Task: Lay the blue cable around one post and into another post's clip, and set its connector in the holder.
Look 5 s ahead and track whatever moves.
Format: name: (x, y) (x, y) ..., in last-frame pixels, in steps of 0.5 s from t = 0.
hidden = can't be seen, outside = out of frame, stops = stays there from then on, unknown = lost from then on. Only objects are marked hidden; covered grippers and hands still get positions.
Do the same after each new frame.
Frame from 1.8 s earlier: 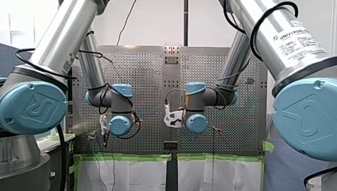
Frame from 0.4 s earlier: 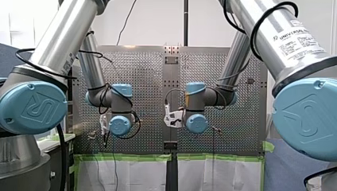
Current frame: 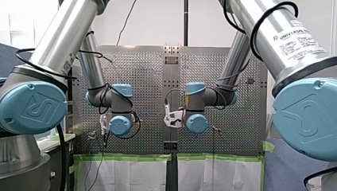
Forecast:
blue cable with connector: (105, 148) (107, 148) (114, 149) (106, 148) (114, 149) (111, 149) (112, 149) (113, 149) (110, 149) (108, 149) (113, 149)

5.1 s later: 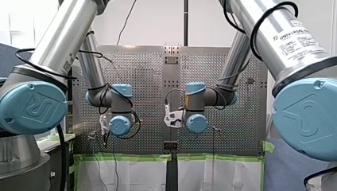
blue cable with connector: (114, 149) (107, 148) (112, 149) (112, 149) (108, 149) (108, 150) (107, 148) (103, 139) (102, 127) (99, 114) (93, 99)
robot's left gripper: (132, 116) (132, 116) (132, 116) (133, 118) (133, 118) (133, 118) (131, 119) (126, 112) (120, 104) (111, 92) (103, 76)
robot's right gripper: (183, 113) (183, 113) (183, 113) (183, 113) (183, 113) (174, 128) (173, 130) (172, 110) (171, 87) (169, 78) (165, 68)

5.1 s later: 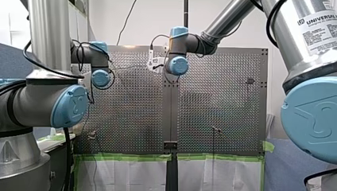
blue cable with connector: (92, 97) (91, 80) (90, 75) (88, 71) (88, 71) (87, 74) (87, 76) (88, 78) (88, 80) (90, 80) (93, 78)
robot's left gripper: (102, 73) (98, 54) (97, 51) (95, 43) (93, 44) (86, 52) (91, 55) (91, 60) (94, 67) (97, 73) (99, 72)
robot's right gripper: (164, 66) (160, 57) (156, 53) (154, 50) (153, 49) (152, 54) (154, 55) (160, 58) (166, 65) (170, 75) (172, 83)

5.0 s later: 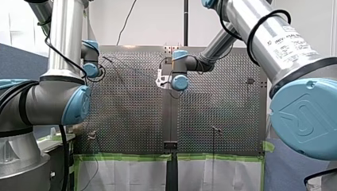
blue cable with connector: (93, 78) (97, 73) (102, 69) (109, 68) (114, 70) (117, 76) (120, 80) (122, 84) (123, 86) (125, 88) (126, 89)
robot's left gripper: (99, 72) (101, 78) (101, 78) (101, 78) (101, 78) (101, 78) (101, 78) (101, 78) (101, 78) (101, 78) (103, 79)
robot's right gripper: (172, 83) (182, 90) (196, 97) (209, 104) (218, 115) (223, 135) (235, 152) (241, 143) (249, 146) (256, 146) (252, 144)

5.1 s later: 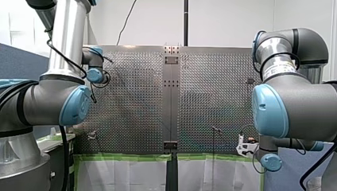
robot's left gripper: (105, 79) (108, 80) (106, 79) (103, 71) (99, 54) (101, 34) (103, 41) (101, 47) (100, 51) stops

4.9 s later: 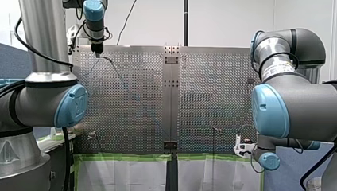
robot's left gripper: (98, 53) (97, 52) (93, 58) (97, 58) (97, 60) (96, 62) (94, 64) (91, 52) (94, 41) (95, 44) (95, 50)

